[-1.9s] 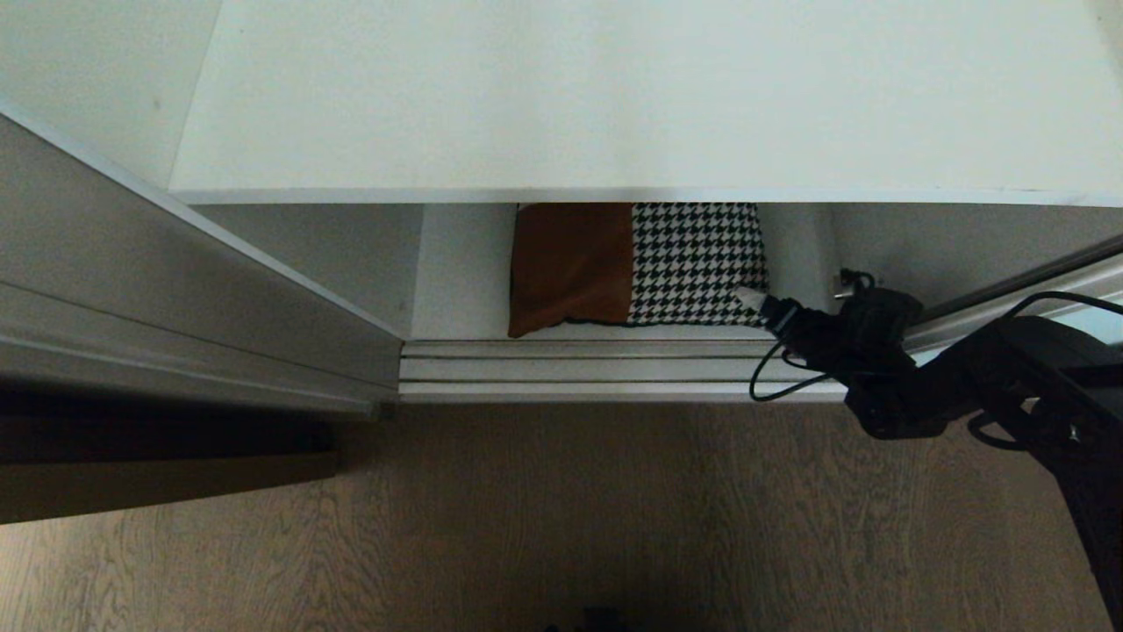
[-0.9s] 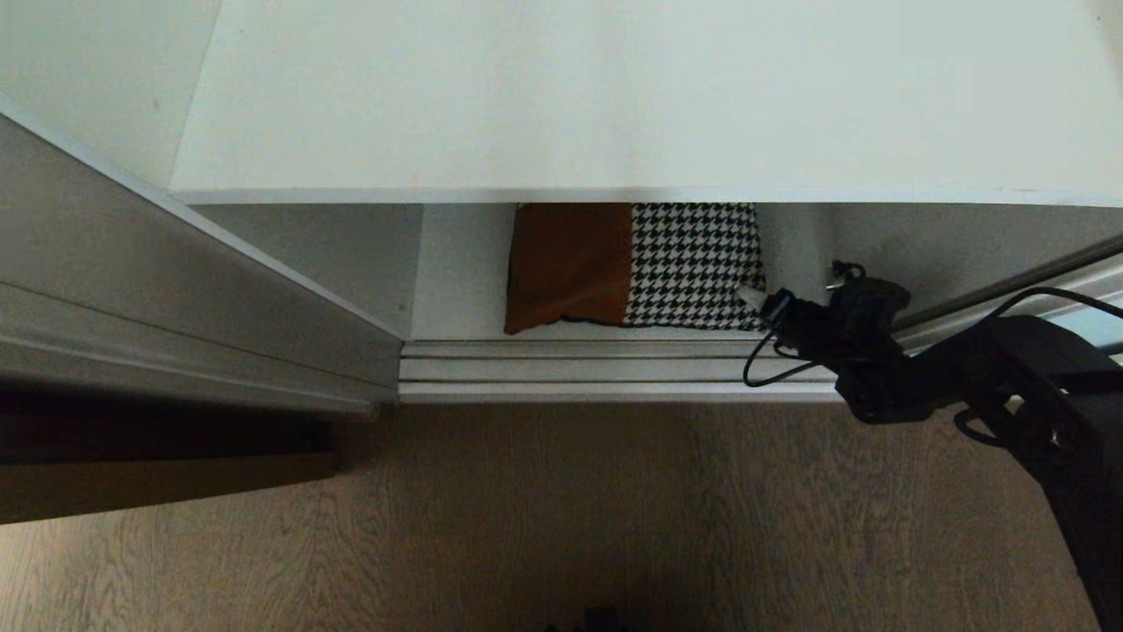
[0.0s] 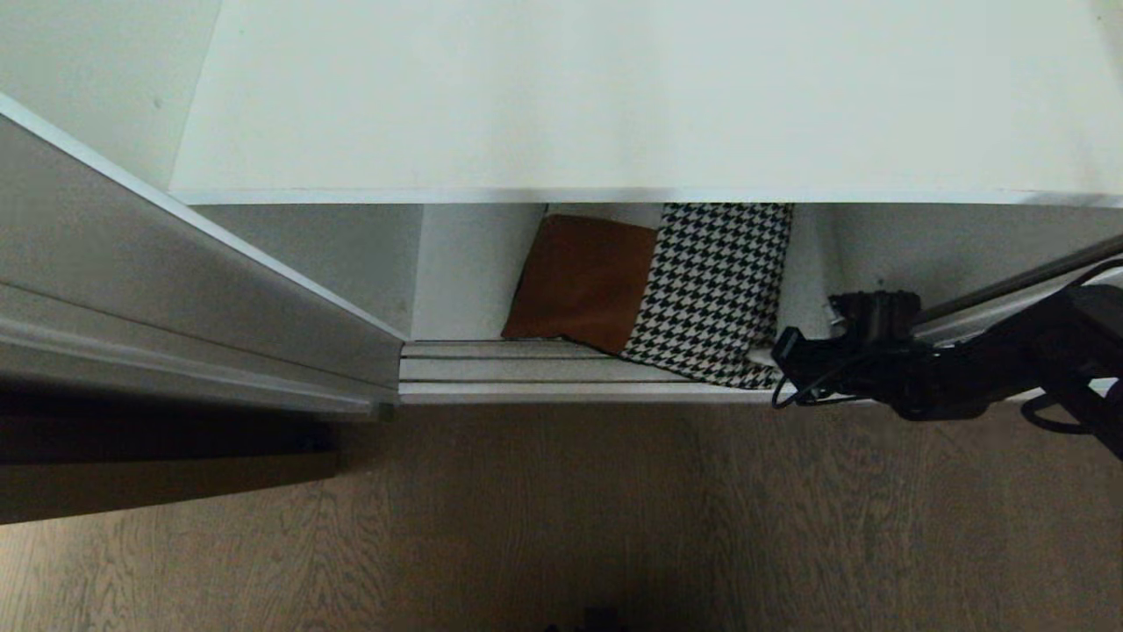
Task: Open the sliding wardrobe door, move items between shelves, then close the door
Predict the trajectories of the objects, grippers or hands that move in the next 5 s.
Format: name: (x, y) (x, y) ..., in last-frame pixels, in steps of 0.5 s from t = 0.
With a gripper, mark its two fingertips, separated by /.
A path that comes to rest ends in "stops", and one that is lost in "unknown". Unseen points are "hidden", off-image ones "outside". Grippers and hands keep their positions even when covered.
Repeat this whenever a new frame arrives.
brown and houndstooth patchwork cushion: (656, 260) (658, 265) (665, 275) (675, 287) stops
robot's left gripper: outside outside outside outside outside outside (324, 626)/(325, 626) (429, 599)/(430, 599) (481, 553)/(482, 553) (484, 511)/(485, 511) (482, 472)/(505, 471)
robot's right gripper: (757, 357)/(759, 359) (757, 368)/(759, 369) (760, 386)/(762, 388) (780, 394)/(782, 396) (804, 391)/(806, 393) (807, 391)/(808, 393) (795, 392)/(797, 394) (793, 389)/(795, 391) (792, 387)/(794, 389) (796, 385)/(797, 387) (807, 385)/(809, 387)

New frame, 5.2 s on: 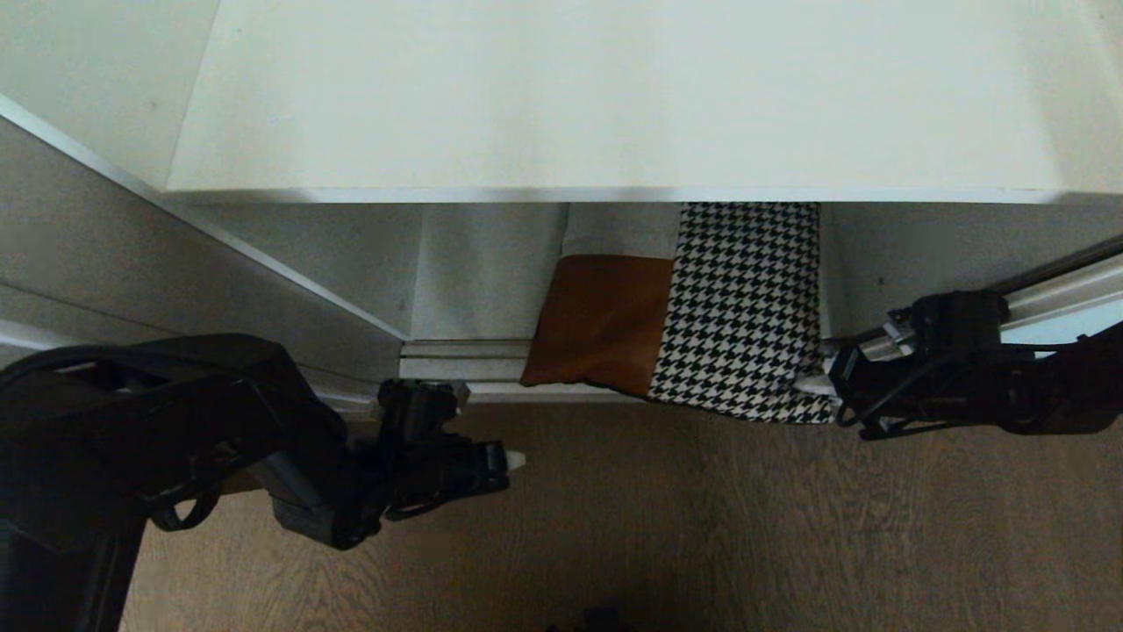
brown and houndstooth patchwork cushion: (679, 288) (681, 293) (685, 295) (690, 298) (698, 302) (705, 307) (709, 313) (707, 318) (700, 321) stops
robot's left gripper: (487, 462)/(520, 458) (498, 422)/(541, 412) (506, 393)/(552, 389) (521, 372)/(566, 369) (526, 348)/(571, 346) (537, 346)/(582, 345) (556, 365)/(584, 365) (573, 382)/(575, 382) (568, 390)/(569, 390) (562, 374)/(564, 374) (564, 365)/(566, 365)
robot's right gripper: (808, 388)/(810, 390) (811, 395)/(813, 397) (819, 401)/(820, 403) (827, 402)/(828, 405) (828, 410)/(830, 412) (827, 416)/(829, 419) (826, 416)/(828, 418) (826, 416)/(827, 419) (827, 412)/(829, 414) (836, 401)/(837, 403) (836, 397)/(838, 399)

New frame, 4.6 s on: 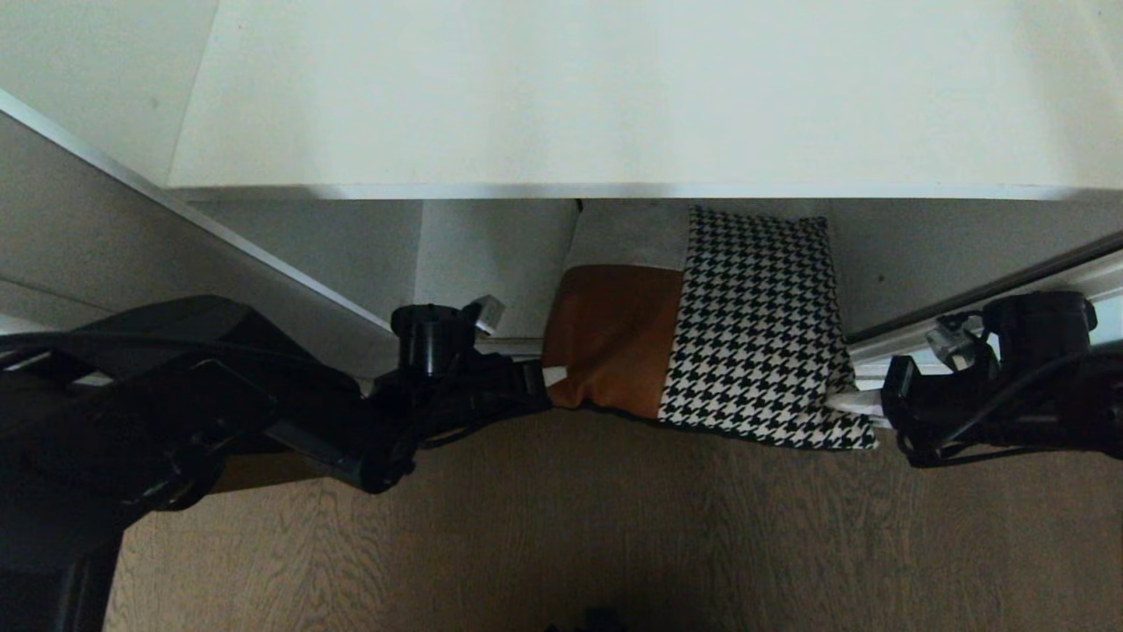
brown and houndstooth patchwork cushion: (695, 321) (698, 326) (700, 339) (707, 360) (715, 380) (724, 401) (732, 420) (734, 423) (737, 426) (737, 422) (733, 417)
robot's left gripper: (561, 373)/(563, 372) (566, 364)/(568, 364) (569, 359)/(570, 359) (573, 365)/(574, 365) (556, 361)/(558, 361) (550, 355)/(552, 355) (546, 363)/(548, 363) (547, 356)/(549, 356) (549, 357)/(551, 357) (556, 356)/(558, 356) (555, 344)/(557, 343)
robot's right gripper: (835, 402)/(837, 404) (836, 397)/(838, 399) (836, 401)/(837, 404) (841, 410)/(843, 412) (878, 419)/(879, 421) (903, 441)/(904, 444) (925, 463)/(926, 466) (933, 469)/(934, 472) (935, 464)/(936, 467) (927, 460)/(928, 463) (924, 461)/(924, 464)

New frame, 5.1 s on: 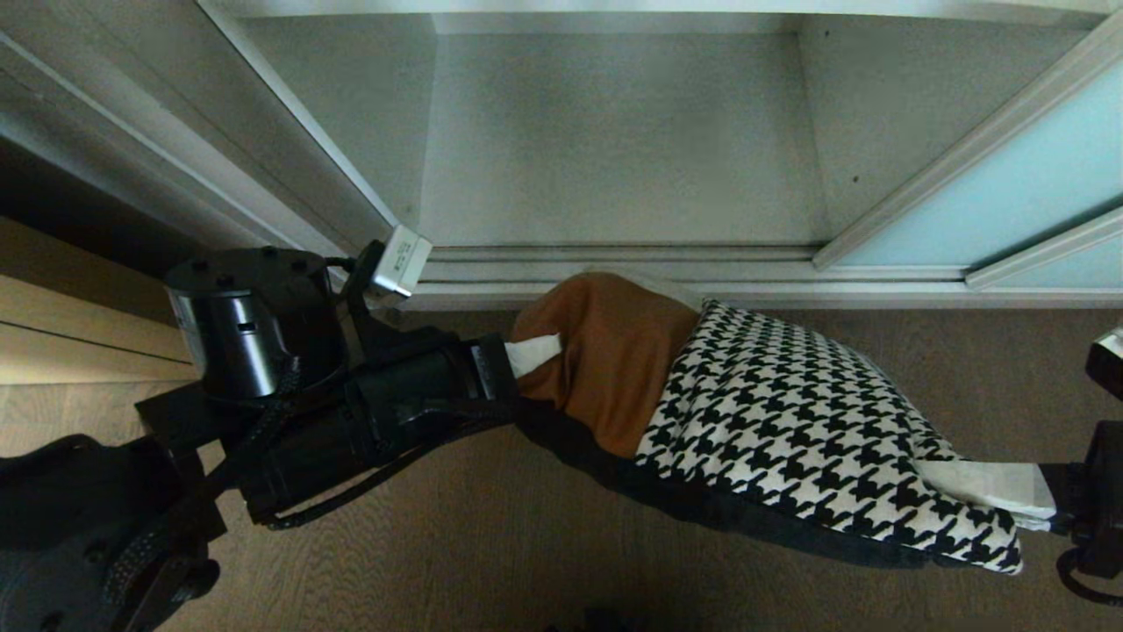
brown and houndstooth patchwork cushion: (732, 416) (735, 419) (737, 416) (739, 420) (740, 421) (741, 427) (742, 434) (742, 436) (743, 433) (739, 409) (714, 373)
robot's left gripper: (554, 344)/(556, 344) (560, 341)/(562, 341) (560, 331)/(562, 331) (558, 330)/(560, 330) (563, 324)/(566, 324) (563, 326)/(565, 326) (564, 328)/(566, 328) (563, 330)/(566, 329) (561, 328)/(563, 328) (544, 296)/(546, 295) (525, 282)/(527, 282)
robot's right gripper: (923, 461)/(924, 463) (923, 464)/(924, 467) (926, 457)/(926, 460) (929, 454)/(929, 457) (928, 448)/(928, 451) (925, 446)/(926, 449) (928, 448)/(928, 451) (926, 451)/(927, 454) (930, 441)/(930, 444) (956, 398)/(955, 401) (893, 320)/(892, 323)

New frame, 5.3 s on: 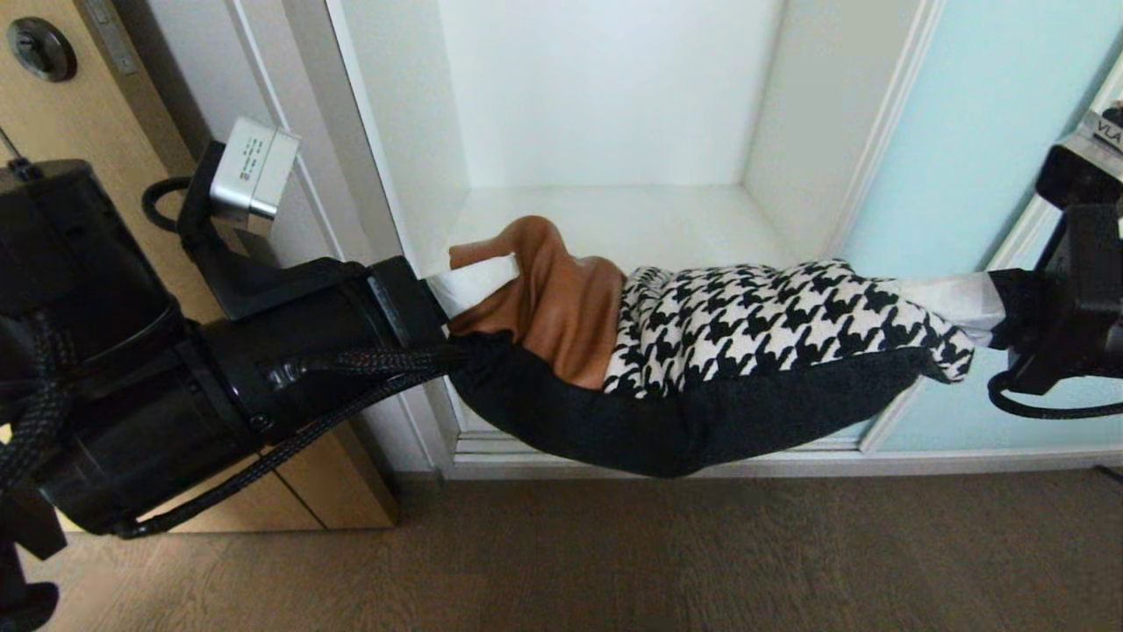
brown and houndstooth patchwork cushion: (690, 353) (683, 349) (677, 346) (682, 338) (667, 305) (642, 268) (621, 246) (611, 267) (603, 279) (601, 270) (598, 262)
robot's left gripper: (509, 265)/(511, 265) (494, 256)/(496, 255) (494, 253)/(496, 252) (510, 259)/(512, 259) (519, 229)/(521, 228) (501, 207)/(503, 207) (502, 212)/(504, 212) (506, 280)/(508, 279) (507, 318)/(509, 318) (496, 303)/(498, 302) (497, 286)/(498, 285)
robot's right gripper: (862, 281)/(862, 285) (845, 259)/(845, 263) (844, 254)/(843, 258) (840, 242)/(840, 246) (811, 214)/(811, 218) (764, 187)/(765, 190) (743, 183)/(745, 185) (723, 251)/(724, 253) (716, 288)/(717, 289) (710, 295)/(711, 296) (709, 284)/(710, 286)

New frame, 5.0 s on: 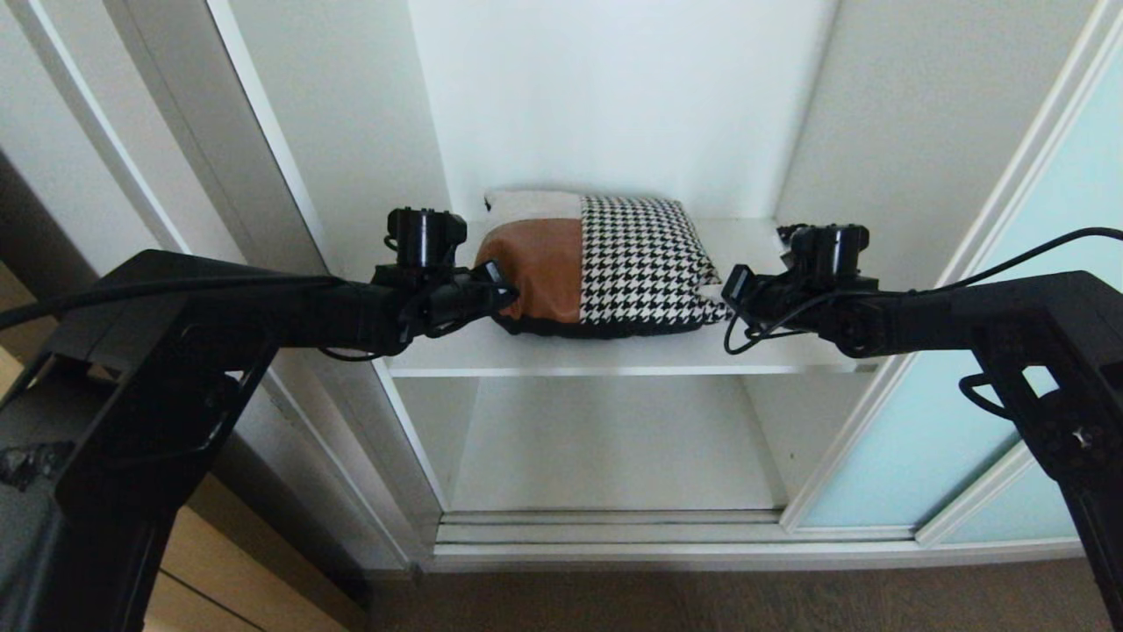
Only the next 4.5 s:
robot's left gripper: (497, 286)/(498, 285) (491, 298)/(504, 292) (478, 306)/(516, 286) (488, 328)/(537, 306) (470, 305)/(524, 282) (459, 297)/(515, 272) (462, 272)/(529, 255) (456, 254)/(489, 247) (324, 267)/(325, 266) (82, 371)/(84, 371)
robot's right gripper: (709, 284)/(710, 286) (707, 288)/(709, 290) (707, 291)/(710, 294) (702, 285)/(723, 307) (701, 284)/(729, 314) (709, 292)/(739, 326) (713, 292)/(745, 328) (747, 299)/(763, 318) (847, 345)/(848, 346) (1018, 421)/(1019, 421)

